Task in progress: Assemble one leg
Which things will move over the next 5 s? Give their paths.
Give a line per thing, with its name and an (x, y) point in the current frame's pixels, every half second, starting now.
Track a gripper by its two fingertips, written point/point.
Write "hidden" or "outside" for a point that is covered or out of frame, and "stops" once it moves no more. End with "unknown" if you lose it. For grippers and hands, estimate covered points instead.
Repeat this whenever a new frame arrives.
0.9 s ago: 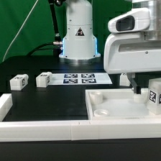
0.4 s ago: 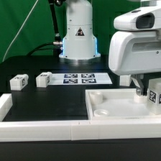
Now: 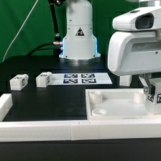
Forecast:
gripper: (150, 94)/outside (152, 94)/outside (152, 93)/outside (152, 93)/outside (147, 90)/outside (141, 92)/outside (146, 90)/outside (146, 92)/outside (150, 92)/outside (151, 90)/outside (151, 89)/outside

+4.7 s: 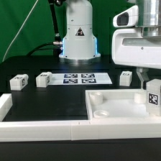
white table leg with tags: (154, 98) (155, 98) (155, 98) (155, 98) (155, 98) (155, 98) (155, 97) (150, 97) (142, 97) (140, 97) (140, 97)
white square tabletop: (122, 106) (122, 106) (122, 106) (122, 106) (122, 106) (122, 106) (121, 105) (118, 105) (112, 105) stops
gripper: (150, 90)/outside (151, 89)/(160, 92) (146, 87)/outside (141, 89)/outside (142, 91)/outside (141, 92)/outside (146, 91)/outside (147, 91)/outside (133, 89)/(147, 92) (126, 87)/(153, 94) (125, 87)/(154, 95)

